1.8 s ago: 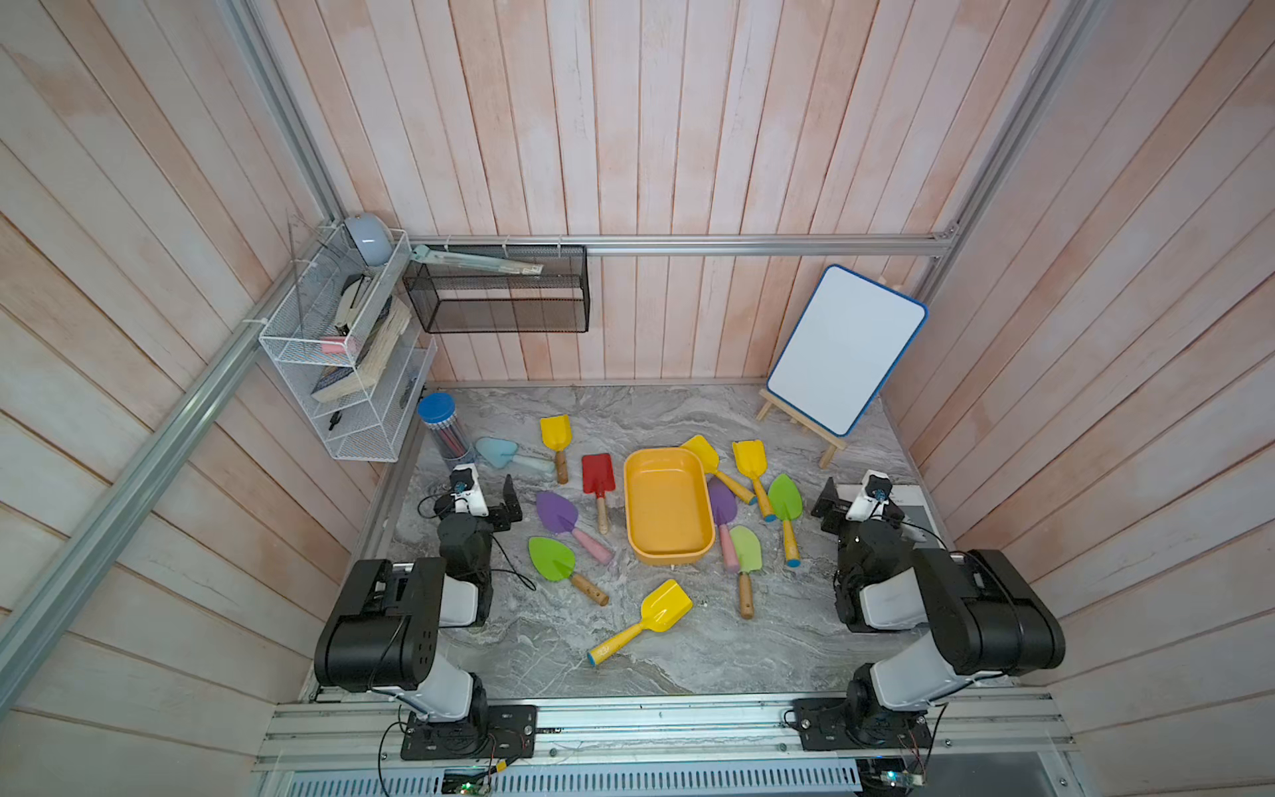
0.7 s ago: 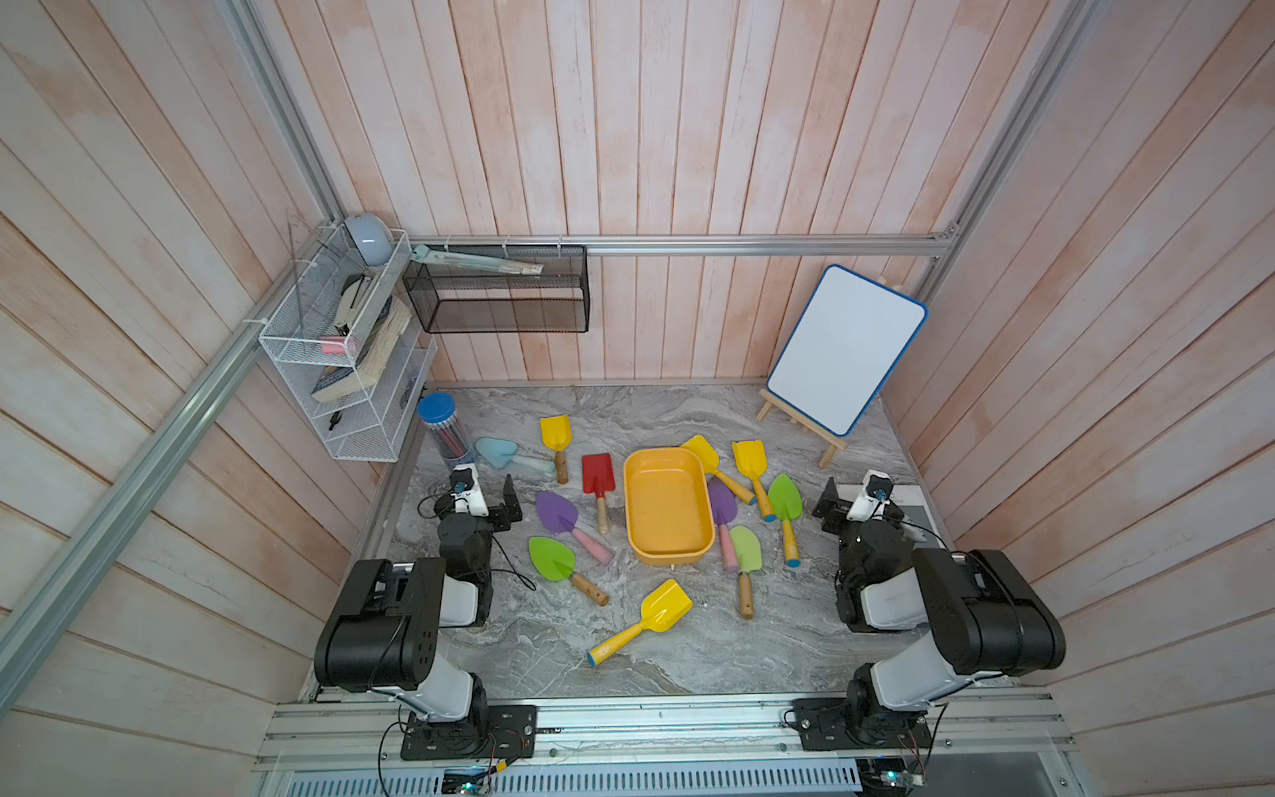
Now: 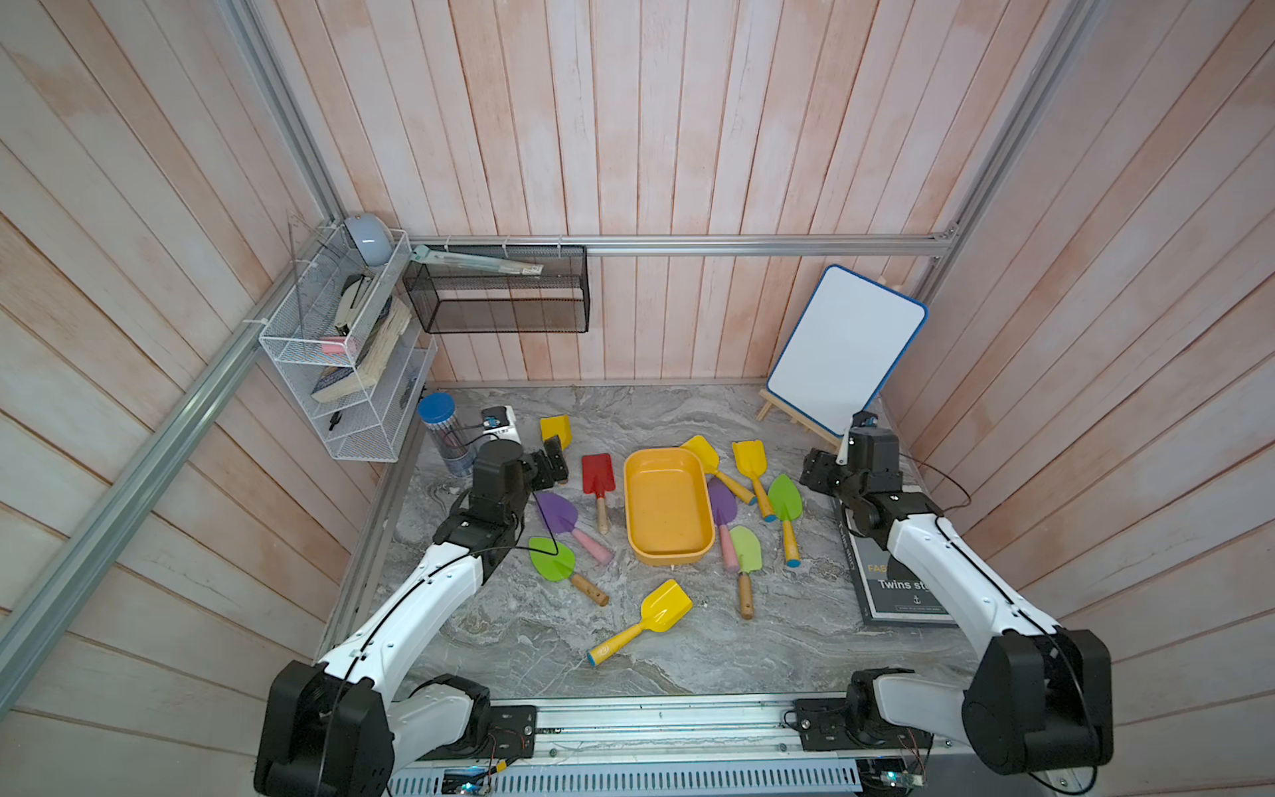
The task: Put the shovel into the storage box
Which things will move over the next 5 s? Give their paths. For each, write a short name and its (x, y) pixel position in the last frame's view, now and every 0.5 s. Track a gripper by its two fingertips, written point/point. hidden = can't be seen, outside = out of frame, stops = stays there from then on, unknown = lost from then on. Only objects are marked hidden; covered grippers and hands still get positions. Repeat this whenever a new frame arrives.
green shovel with yellow handle: (787, 512) (787, 512) (788, 497) (790, 483) (773, 472) (704, 470) (687, 470) (683, 468) (683, 468) (682, 468) (683, 484)
robot's left gripper: (506, 450)/(556, 439) (544, 480)/(595, 469) (541, 504)/(591, 492) (555, 508)/(606, 497) (613, 485)/(634, 481) (650, 472)/(672, 469) (658, 465)/(677, 462) (665, 464)/(673, 463) (669, 461)/(670, 460) (669, 460)/(671, 460) (671, 474)/(673, 473)
robot's right gripper: (806, 460)/(841, 471) (783, 526)/(812, 534) (783, 552)/(805, 558) (788, 555)/(802, 559) (765, 516)/(778, 516) (711, 526)/(722, 523) (696, 527)/(706, 523) (694, 526)/(705, 522) (692, 525)/(709, 520) (699, 520)/(722, 513) (702, 525)/(724, 519)

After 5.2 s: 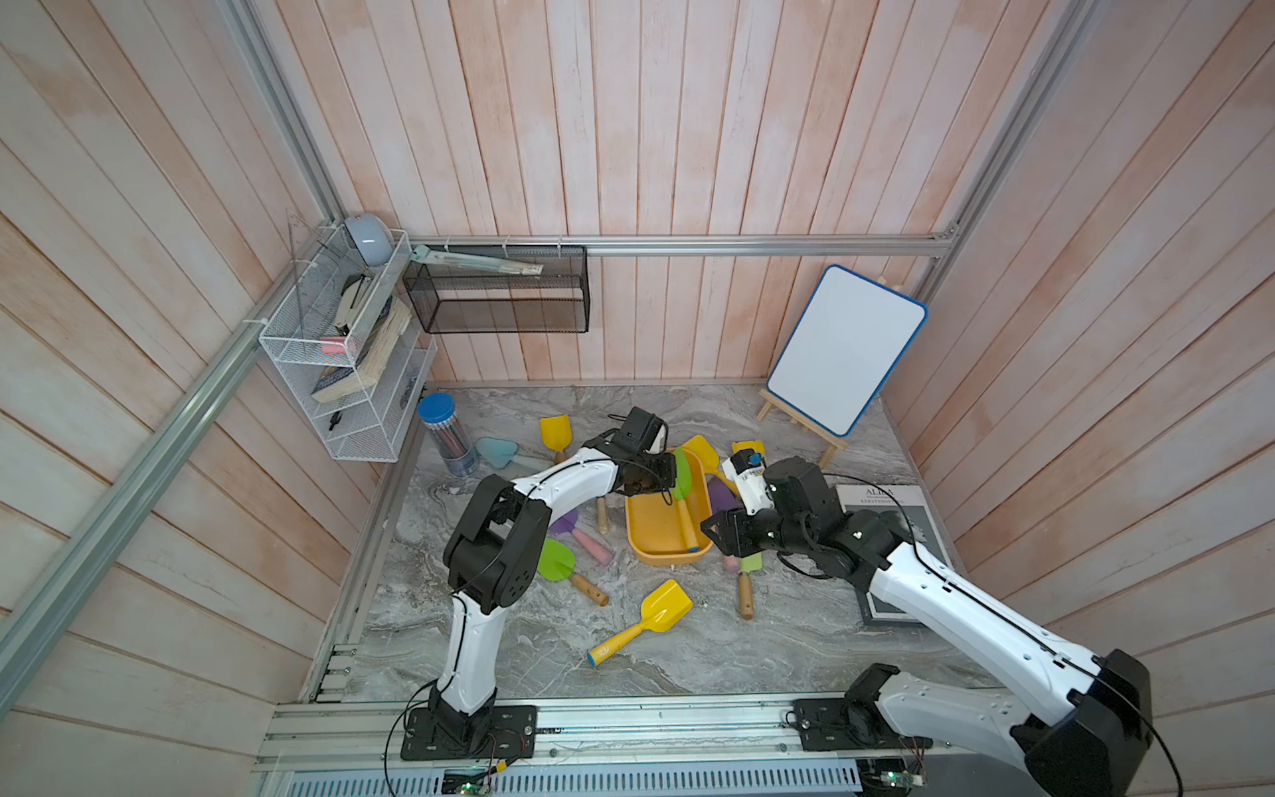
yellow square shovel: (755, 472) (755, 472) (755, 472) (755, 472) (755, 472) (755, 472) (755, 472) (755, 472) (757, 474) (741, 471) (725, 470)
robot's left gripper: (672, 481)/(673, 480) (675, 486)/(677, 486) (668, 490)/(678, 488) (659, 489)/(683, 484) (659, 478)/(689, 475) (664, 475)/(695, 470) (669, 476)/(698, 469) (668, 478)/(698, 472) (671, 476)/(700, 470) (681, 478)/(710, 473) (690, 480)/(716, 477)
robot's right gripper: (702, 526)/(724, 520) (702, 527)/(723, 520) (701, 527)/(722, 521) (701, 529)/(723, 523) (749, 502)/(772, 505) (773, 508)/(797, 511) (762, 501)/(785, 502) (754, 510)/(770, 510) (757, 511)/(768, 510) (756, 506)/(768, 505) (727, 513)/(739, 511)

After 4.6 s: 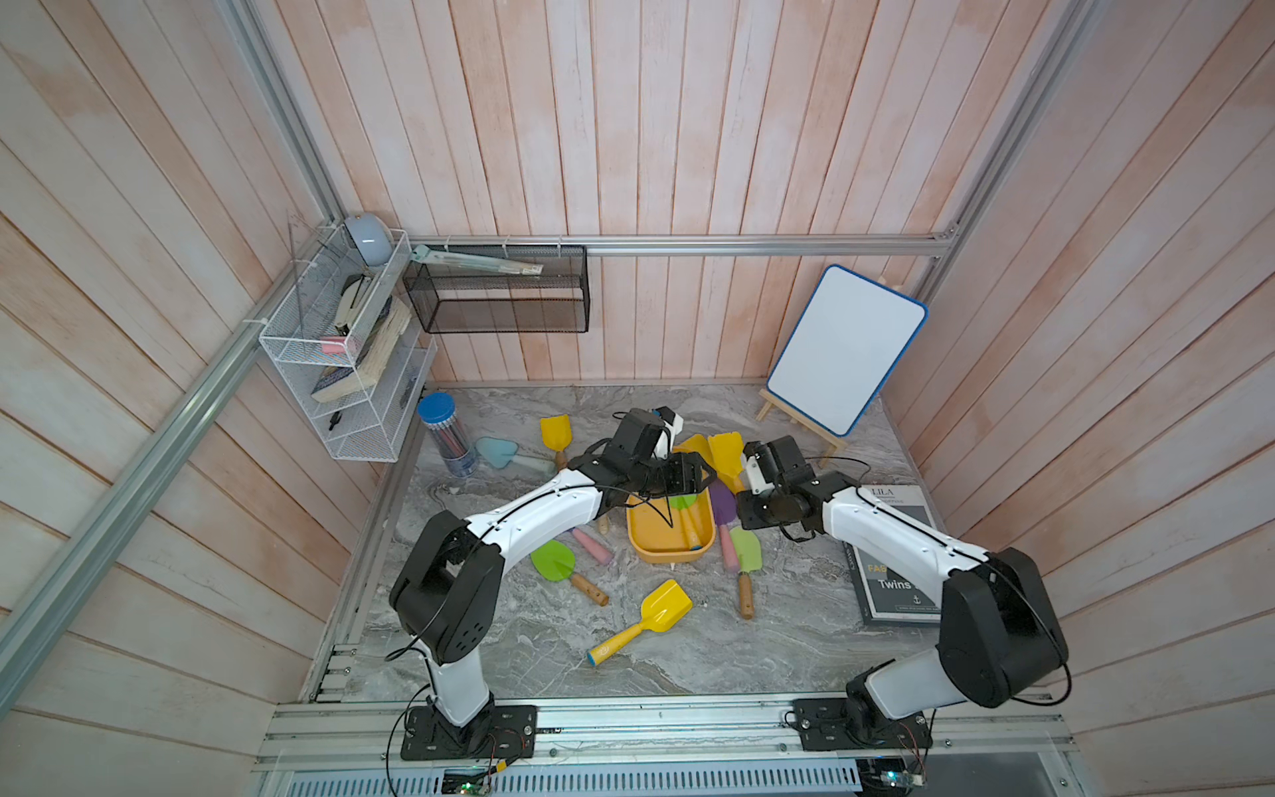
yellow square shovel: (733, 470) (722, 470) (714, 470) (715, 470) (712, 471) (692, 478) (679, 484) (675, 492) (674, 498) stops
robot's left gripper: (688, 480)/(716, 476) (688, 478)/(713, 476) (695, 467)/(709, 465) (696, 463)/(701, 462) (697, 460)/(698, 459) (675, 461)/(676, 460) (661, 466)/(663, 466) (662, 476)/(663, 476) (659, 486)/(660, 485) stops
robot's right gripper: (740, 512)/(752, 510) (726, 513)/(738, 512) (719, 517)/(732, 516) (718, 518)/(730, 516) (712, 518)/(732, 516) (715, 511)/(743, 507) (721, 517)/(749, 514) stops

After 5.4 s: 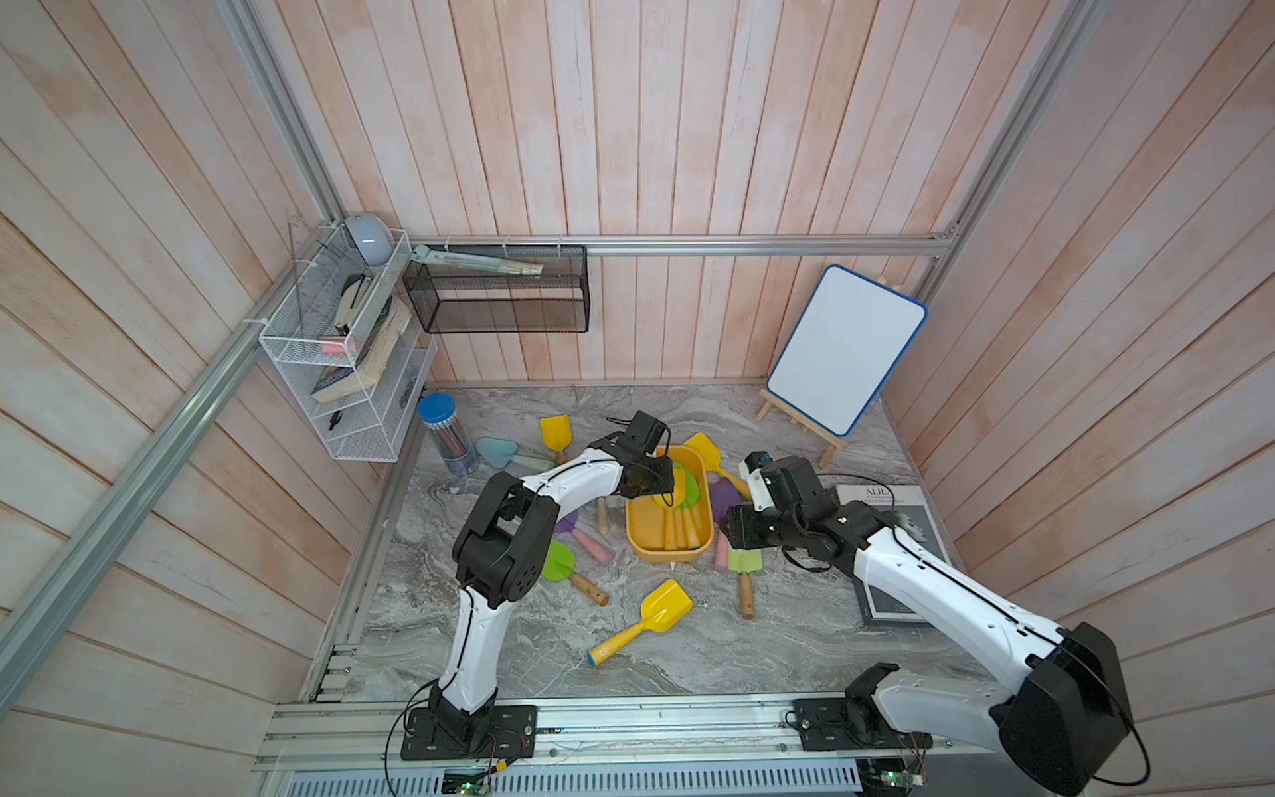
yellow square shovel: (717, 462) (717, 462) (717, 462) (717, 462) (717, 462) (719, 461) (723, 458) (727, 454) (733, 432) (721, 443) (713, 452)
robot's left gripper: (652, 484)/(673, 482) (646, 476)/(672, 474) (654, 461)/(682, 459) (656, 473)/(684, 471) (658, 471)/(686, 469) (658, 471)/(686, 469) (656, 471)/(684, 468) (655, 472)/(684, 470) (661, 469)/(688, 466) (679, 455)/(697, 451) (684, 441)/(701, 437)
robot's right gripper: (721, 524)/(747, 522) (732, 517)/(758, 516) (763, 485)/(785, 483) (756, 486)/(777, 478) (745, 500)/(765, 490) (744, 501)/(763, 491) (743, 496)/(755, 489) (746, 495)/(756, 491) (744, 481)/(756, 477) (730, 499)/(743, 496) (721, 509)/(734, 507)

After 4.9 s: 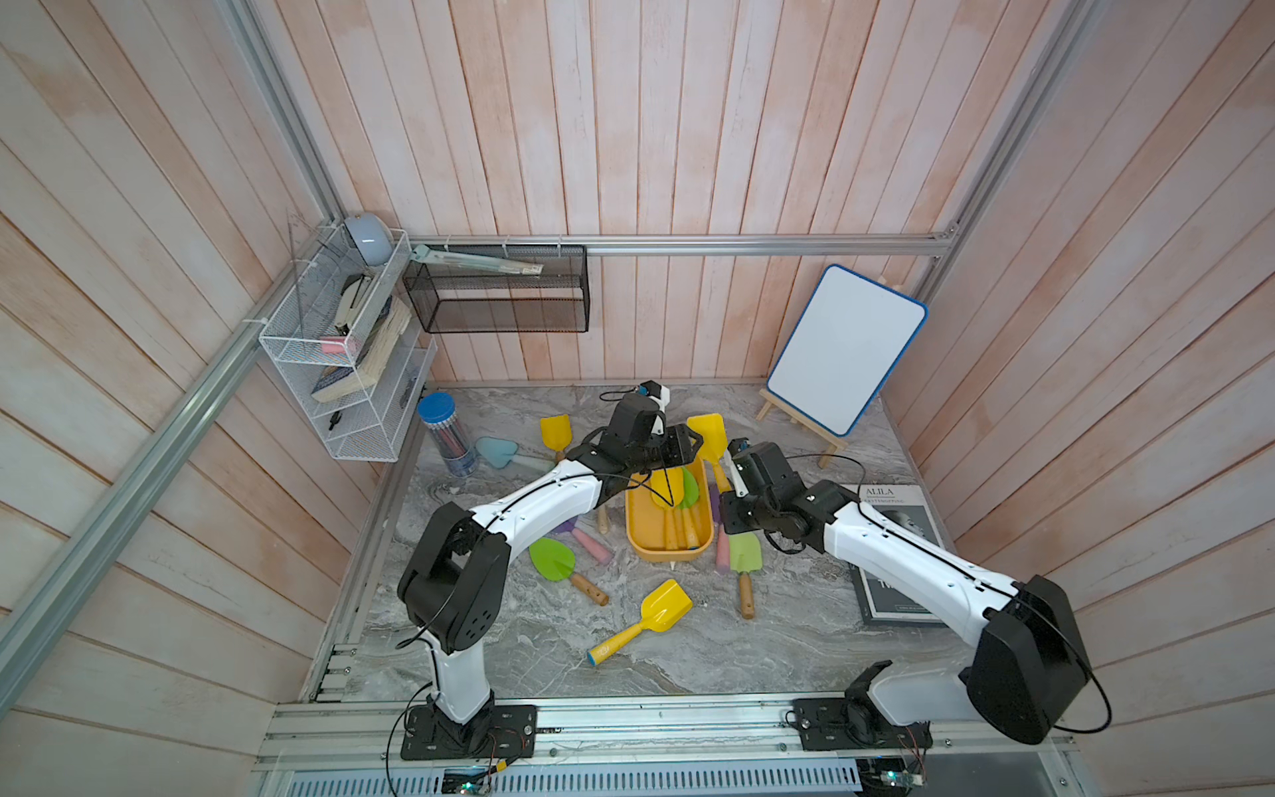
yellow square shovel: (713, 452) (713, 452) (711, 452) (708, 455) (705, 457) (693, 466) (675, 483) (676, 489) (677, 493) stops
robot's left gripper: (684, 443)/(702, 439) (683, 434)/(698, 430) (686, 436)/(695, 434) (690, 437)/(694, 435) (690, 436)/(692, 436) (675, 443)/(676, 443) (656, 458)/(657, 458) (660, 463)/(661, 463) (660, 472)/(662, 472) stops

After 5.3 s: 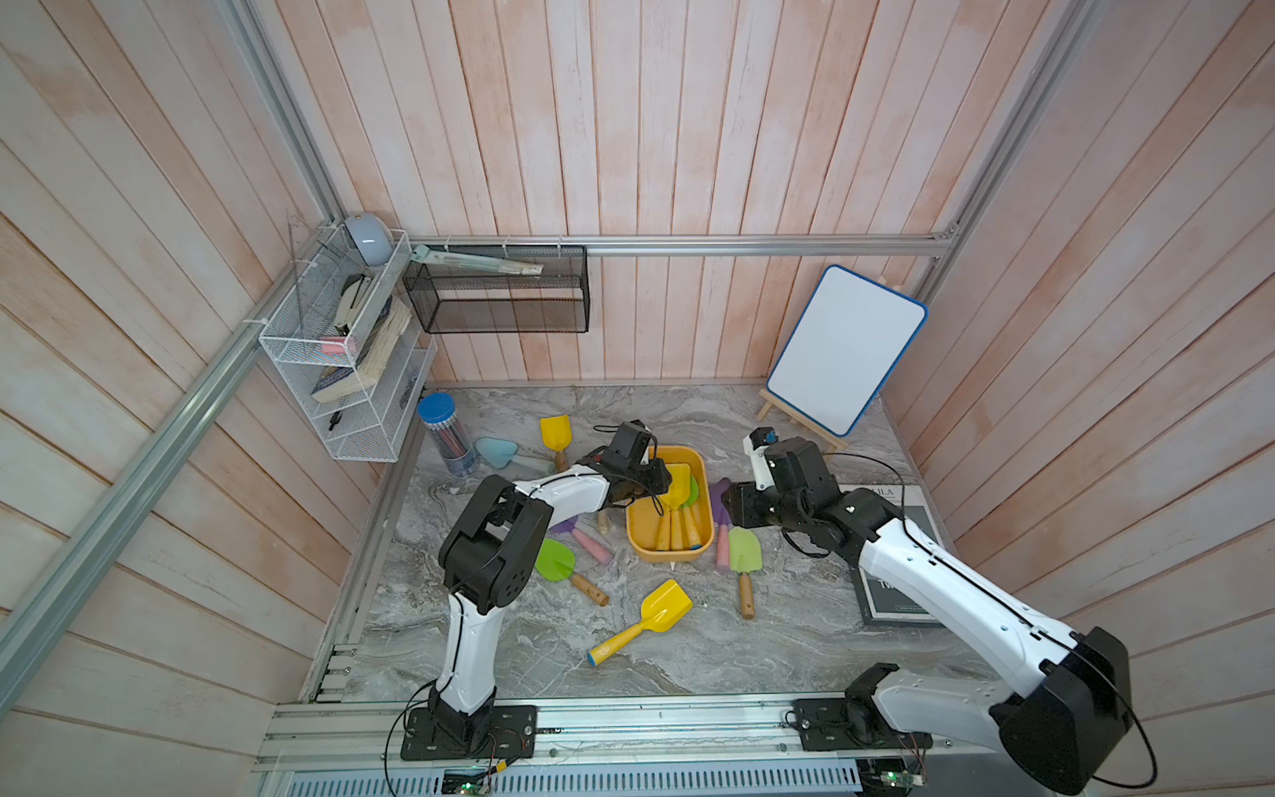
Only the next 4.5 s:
purple shovel with pink handle: (725, 518) (725, 518) (725, 518) (725, 518) (725, 518) (724, 518) (727, 515) (734, 495) (719, 479) (705, 477)
robot's left gripper: (656, 481)/(671, 478) (655, 481)/(679, 477) (647, 460)/(678, 454) (640, 459)/(672, 453) (634, 465)/(666, 459) (633, 468)/(665, 462) (633, 467)/(665, 462) (644, 468)/(673, 463) (667, 465)/(689, 460) (680, 472)/(694, 469)
robot's right gripper: (723, 497)/(749, 495) (725, 498)/(751, 496) (735, 539)/(762, 541) (725, 542)/(751, 546) (717, 545)/(742, 550) (717, 555)/(737, 559) (722, 557)/(734, 559) (742, 533)/(755, 535) (719, 527)/(731, 526) (710, 528)/(722, 526)

